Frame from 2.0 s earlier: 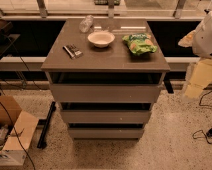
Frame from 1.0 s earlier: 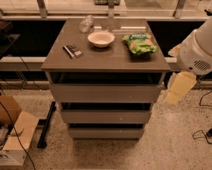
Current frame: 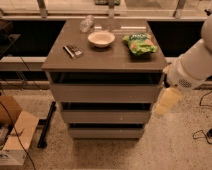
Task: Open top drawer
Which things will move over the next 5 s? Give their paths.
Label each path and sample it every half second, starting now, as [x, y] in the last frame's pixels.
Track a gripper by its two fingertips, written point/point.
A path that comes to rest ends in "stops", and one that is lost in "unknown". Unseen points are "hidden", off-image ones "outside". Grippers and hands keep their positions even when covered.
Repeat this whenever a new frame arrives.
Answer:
robot gripper with yellow fingers: [163, 71]/[156, 115] [152, 79]/[144, 119] [144, 81]/[135, 115] [139, 82]/[132, 109] [135, 83]/[128, 104] [132, 85]/[126, 100] [131, 90]/[128, 100] [130, 87]/[125, 102] [135, 81]/[127, 109] [140, 93]/[138, 122] [143, 117]/[145, 133]

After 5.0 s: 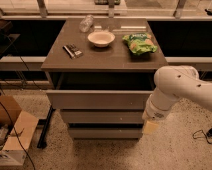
robot gripper with yellow fingers: [143, 117]/[145, 133] [143, 106]/[145, 137] [138, 90]/[139, 133] [135, 85]/[135, 120] [136, 87]/[135, 110] [140, 91]/[139, 106] [141, 95]/[142, 102] [141, 97]/[141, 108] [142, 95]/[142, 117] [143, 89]/[144, 121] [141, 96]/[144, 125]

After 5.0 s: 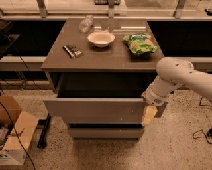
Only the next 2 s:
gray drawer: [105, 95] [105, 98] [105, 100] [105, 102] [105, 105]
robot gripper with yellow fingers: [141, 96]/[144, 125] [142, 103]/[144, 120] [145, 107]/[147, 126] [149, 110]/[151, 138] [153, 114]/[156, 151]

